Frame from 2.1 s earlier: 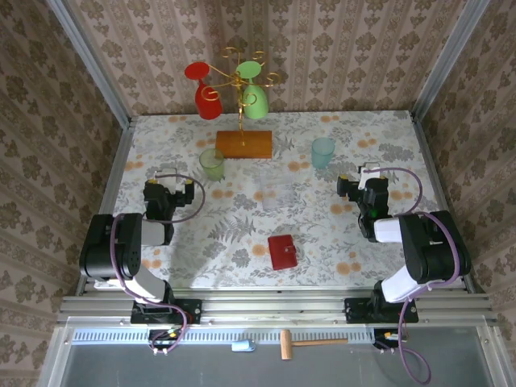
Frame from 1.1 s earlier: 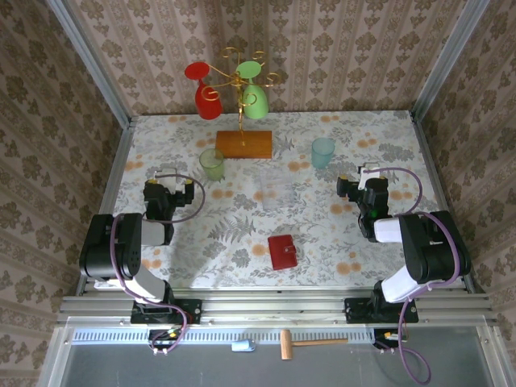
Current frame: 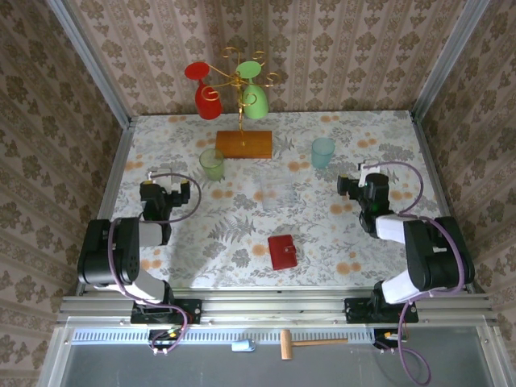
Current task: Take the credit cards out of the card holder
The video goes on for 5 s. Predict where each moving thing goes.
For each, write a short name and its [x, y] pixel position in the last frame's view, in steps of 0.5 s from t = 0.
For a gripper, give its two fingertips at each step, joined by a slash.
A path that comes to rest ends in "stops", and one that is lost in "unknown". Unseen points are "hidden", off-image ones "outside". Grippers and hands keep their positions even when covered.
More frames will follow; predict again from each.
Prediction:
red card holder: [282, 252] [282, 252] [282, 252] [282, 252] [282, 252] [282, 252] [280, 251] [276, 250] [271, 249] stops
robot's left gripper: [154, 181]/[182, 181] [154, 172]/[184, 173] [163, 176]/[192, 173] [210, 199]/[236, 200] [240, 230]/[261, 228] [259, 239]/[270, 236] [267, 240]/[274, 238] [263, 233]/[268, 230] [254, 228]/[260, 224] [251, 230]/[256, 227] [237, 231]/[242, 227]
robot's right gripper: [345, 176]/[373, 176] [346, 169]/[375, 170] [333, 182]/[361, 182] [316, 204]/[340, 206] [302, 225]/[318, 229] [293, 239]/[304, 241] [287, 245]/[295, 247] [282, 244]/[289, 247] [276, 240]/[281, 242] [280, 237]/[287, 237] [278, 239]/[283, 230]

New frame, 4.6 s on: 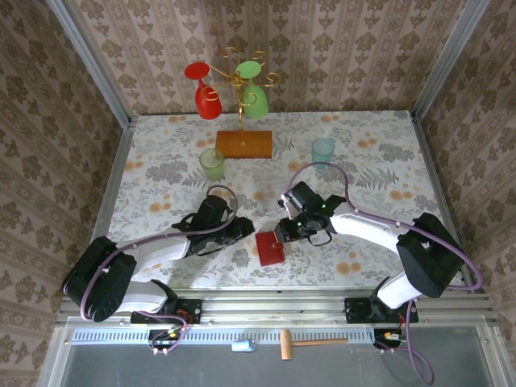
red card holder: [270, 248] [270, 248] [270, 248] [270, 248] [270, 248] [268, 247] [266, 245] [263, 243] stops
robot's left gripper: [248, 232]/[254, 228] [233, 231]/[238, 227] [230, 233]/[235, 229] [228, 235]/[233, 231] [229, 235]/[234, 231] [229, 235]/[234, 231] [229, 234]/[234, 230] [240, 235]/[244, 232] [252, 233]/[255, 230] stops
robot's right gripper: [279, 237]/[286, 235] [279, 240]/[282, 230] [281, 252]/[280, 235] [276, 250]/[275, 237] [276, 249]/[274, 240] [275, 249]/[273, 242] [272, 246]/[272, 242] [268, 241]/[268, 239] [266, 238]/[266, 238] stops

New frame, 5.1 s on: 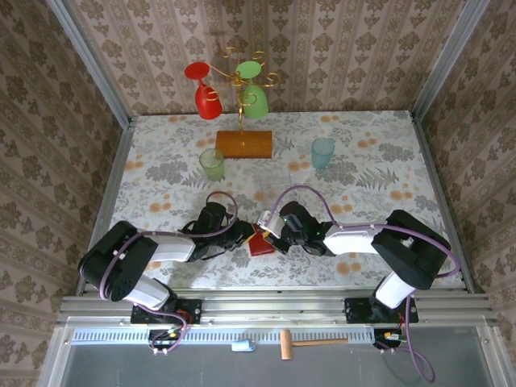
red card holder: [260, 239] [260, 240] [260, 240] [259, 240] [259, 240] [259, 240] [259, 240] [259, 240] [267, 239] [276, 237] [274, 237]
robot's left gripper: [253, 234]/[255, 232] [252, 234]/[255, 232] [250, 236]/[253, 233] [239, 228]/[244, 224] [227, 226]/[234, 221] [220, 229]/[227, 224] [222, 230]/[228, 225] [230, 230]/[237, 225] [239, 228]/[246, 224] [244, 228]/[251, 223] [245, 226]/[252, 222]
robot's right gripper: [265, 234]/[265, 234] [266, 231]/[266, 231] [269, 231]/[277, 224] [278, 228]/[290, 225] [271, 232]/[286, 229] [260, 236]/[274, 233] [264, 239]/[273, 237] [268, 235]/[275, 234] [278, 232]/[278, 232] [293, 228]/[293, 228] [294, 223]/[294, 223]

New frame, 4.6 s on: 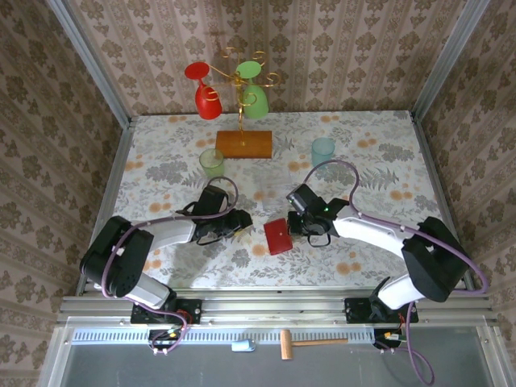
red card holder: [278, 236] [273, 237] [268, 237] [263, 238] [261, 237] [264, 237] [272, 239] [280, 240] [280, 240] [278, 240] [275, 239]
black credit card: hidden hidden hidden [262, 239] [259, 238] [261, 238] [268, 239] [275, 239] [275, 239] [273, 239] [267, 238]
robot's left gripper: [244, 227]/[251, 223] [245, 226]/[252, 222] [242, 224]/[248, 219] [234, 225]/[240, 220] [243, 226]/[249, 221] [249, 223]/[255, 219] [271, 227]/[277, 224] [284, 230]/[289, 227] [284, 230]/[289, 227] [282, 229]/[287, 226] [275, 229]/[280, 226]
robot's right gripper: [293, 227]/[293, 227] [293, 222]/[293, 222] [281, 219]/[281, 219] [265, 222]/[265, 222] [272, 223]/[272, 223] [293, 225]/[293, 225] [307, 233]/[307, 233] [307, 235]/[316, 236] [301, 223]/[311, 225] [285, 228]/[291, 230] [293, 241]/[298, 242]

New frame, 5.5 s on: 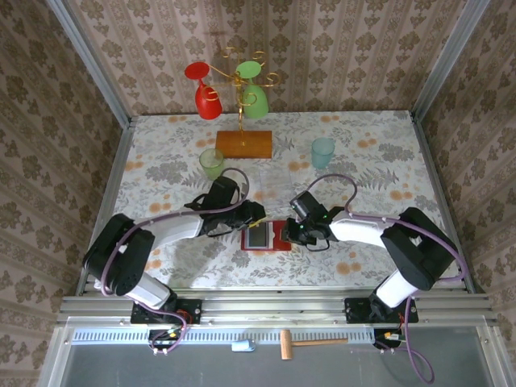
robot's left gripper: [261, 219]/[266, 216] [246, 224]/[251, 221] [232, 227]/[239, 224] [241, 229]/[248, 226] [252, 229]/[257, 227] [258, 232]/[262, 230] [258, 232]/[262, 230] [261, 235]/[264, 233] [259, 237]/[262, 235] stops
robot's right gripper: [284, 237]/[288, 238] [278, 235]/[281, 235] [282, 237]/[284, 237] [291, 240]/[293, 240] [290, 238]/[294, 238] [276, 232]/[283, 234] [271, 233]/[281, 236] [270, 233]/[280, 236] [271, 236]/[275, 238] stops

